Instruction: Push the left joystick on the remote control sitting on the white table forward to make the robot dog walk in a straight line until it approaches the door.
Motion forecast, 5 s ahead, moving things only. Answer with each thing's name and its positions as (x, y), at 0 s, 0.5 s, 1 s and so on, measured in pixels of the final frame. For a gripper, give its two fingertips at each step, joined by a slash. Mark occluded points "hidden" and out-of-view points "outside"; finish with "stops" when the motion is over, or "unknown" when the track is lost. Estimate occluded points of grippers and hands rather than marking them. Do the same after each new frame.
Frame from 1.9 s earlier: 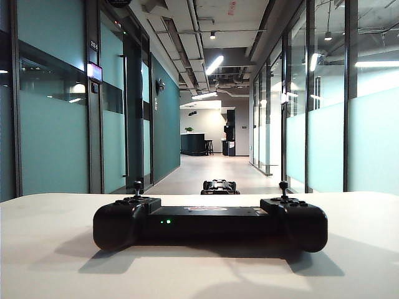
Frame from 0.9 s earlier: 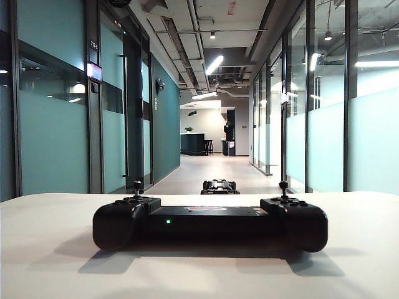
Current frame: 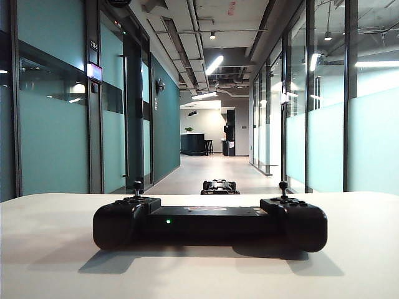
black remote control: (210, 223) (210, 223) (210, 223) (210, 223) (210, 223) (210, 223) (210, 223) (206, 225) (212, 221) (217, 222) (221, 223)
robot's left gripper: outside (49, 1)/(49, 1) (100, 22)/(100, 22) (98, 31)/(98, 31) (99, 30)/(99, 30) (101, 28)/(101, 28) (103, 26)/(103, 26) (103, 27)/(103, 27) (111, 42)/(111, 42) (141, 139)/(141, 139) (147, 163)/(147, 163)
robot's right gripper: outside (358, 12)/(358, 12) (312, 75)/(313, 75) (280, 156)/(334, 161) (282, 211)/(338, 209) (272, 240)/(327, 235) (267, 238)/(320, 236) (279, 238)/(313, 236) (283, 239)/(319, 240) (290, 240)/(327, 241) (293, 241)/(330, 242)

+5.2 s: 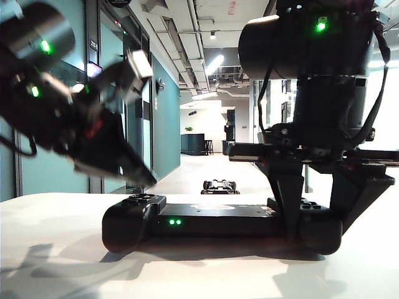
robot dog: (220, 188) (220, 188) (220, 188) (220, 188) (221, 185) (222, 181) (225, 178) (227, 175) (228, 172) (229, 169) (229, 168)
robot's left gripper: (150, 183)/(150, 183) (155, 190)/(155, 190) (160, 190)/(160, 190) (159, 189)/(159, 189) (159, 188)/(159, 188) (159, 188)/(159, 188) (159, 188)/(159, 188) (159, 188)/(159, 188) (159, 188)/(159, 188) (148, 110)/(148, 110) outside
robot's right gripper: (294, 242)/(331, 242) (295, 242)/(333, 243) (295, 242)/(333, 243) (295, 242)/(333, 243) (295, 242)/(333, 243) (295, 242)/(333, 243) (295, 242)/(333, 243) (295, 242)/(333, 243) (295, 242)/(333, 243) (299, 243)/(336, 242) (286, 245)/(347, 242)

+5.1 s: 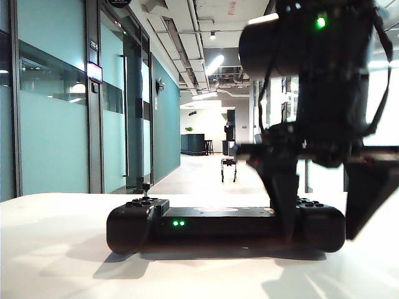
robot's left gripper: outside outside outside (11, 44)/(11, 44) outside outside outside stops
robot's right gripper: (289, 241)/(350, 237) (320, 148)/(330, 148) (314, 56)/(315, 56) (309, 52)/(310, 52) (309, 53)/(310, 53) (309, 53)/(310, 53) (309, 52)/(310, 53) (331, 50)/(331, 51) (394, 55)/(394, 55) outside outside

